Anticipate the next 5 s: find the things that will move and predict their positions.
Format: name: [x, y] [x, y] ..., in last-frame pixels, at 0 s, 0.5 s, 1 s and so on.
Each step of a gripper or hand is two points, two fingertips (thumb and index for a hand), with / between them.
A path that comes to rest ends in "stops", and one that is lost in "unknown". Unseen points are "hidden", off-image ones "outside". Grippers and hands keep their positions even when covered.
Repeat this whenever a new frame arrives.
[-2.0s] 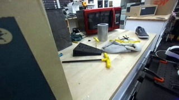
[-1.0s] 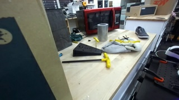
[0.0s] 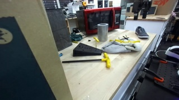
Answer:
gripper: [143, 18]/[135, 20] [145, 29]/[135, 32] [144, 31]/[132, 33] [141, 34]/[130, 36] [138, 36]/[127, 39] [138, 38]/[127, 41] [132, 40]/[128, 42] [130, 41]/[129, 41] [132, 41]/[130, 41] [134, 32]/[130, 32] [139, 35]/[129, 38]

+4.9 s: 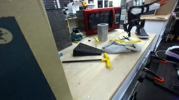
yellow T-handle hex key: [130, 41] [130, 41] [130, 41] [130, 41] [131, 41] [132, 41] [130, 37] [126, 32] [123, 26] [116, 19] [110, 16]
gripper: [138, 34]/[130, 36] [139, 35]/[128, 39] [138, 36]/[127, 39] [136, 38]/[127, 41] [132, 40]/[129, 41] [132, 41]/[131, 41] [133, 40]/[131, 40] [129, 33]/[127, 33] [122, 27]/[121, 26] [116, 21]/[115, 20] [110, 18]/[108, 17]

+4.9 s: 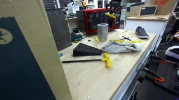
yellow T-handle hex key: [110, 16] [105, 17] [103, 19] [104, 22] [104, 25] stops
human hand: [176, 33]/[175, 35] [174, 36]/[170, 39] [175, 38]/[172, 40] outside outside [177, 32]/[176, 35] outside outside outside outside outside
gripper: [111, 18]/[109, 18] [105, 18]/[104, 17] [102, 24]/[101, 24] [104, 24]/[103, 24] [109, 23]/[104, 21] [114, 18]/[105, 16] [115, 16]/[105, 17] [116, 15]/[107, 18] [114, 16]/[106, 19] [109, 18]/[102, 21] [106, 23]/[101, 25]

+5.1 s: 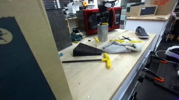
yellow T-handle hex key: [104, 25] [105, 25] [105, 24] [105, 24] [105, 24] [105, 24] [105, 24] [106, 23] [108, 19] [112, 12] [112, 10]
gripper: [106, 24]/[101, 26] [107, 26]/[105, 27] [108, 23]/[104, 25] [105, 20]/[101, 23] [103, 22]/[99, 25] [103, 24]/[101, 26] [103, 24]/[102, 24] [103, 23]/[103, 24] [106, 19]/[105, 19] [109, 11]/[108, 11] [115, 6]/[113, 7]

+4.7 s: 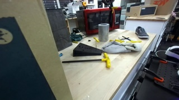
yellow T-handle hex key: [114, 9] [111, 11] [109, 13] [107, 15] [107, 19] [106, 24] [104, 25] stops
gripper: [112, 9]/[111, 9] [115, 7]/[113, 7] [111, 12]/[109, 12] [108, 13]/[106, 14] [107, 19]/[105, 20] [107, 23]/[105, 23] [106, 22]/[102, 23] [107, 19]/[98, 22] [107, 16]/[98, 18] [111, 19]/[101, 21] [113, 20]/[104, 22]

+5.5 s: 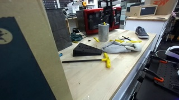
yellow T-handle hex key: [104, 25] [104, 25] [104, 25] [105, 25] [105, 24] [105, 24] [105, 23] [105, 18] [104, 10] [101, 11] [97, 14]
gripper: [113, 21]/[103, 23] [112, 23]/[103, 24] [109, 23]/[104, 24] [107, 23]/[105, 24] [107, 23]/[103, 24] [106, 24]/[104, 24] [106, 23]/[104, 23] [106, 17]/[104, 17] [106, 9]/[104, 9] [104, 5]/[102, 5] [99, 13]/[96, 13]

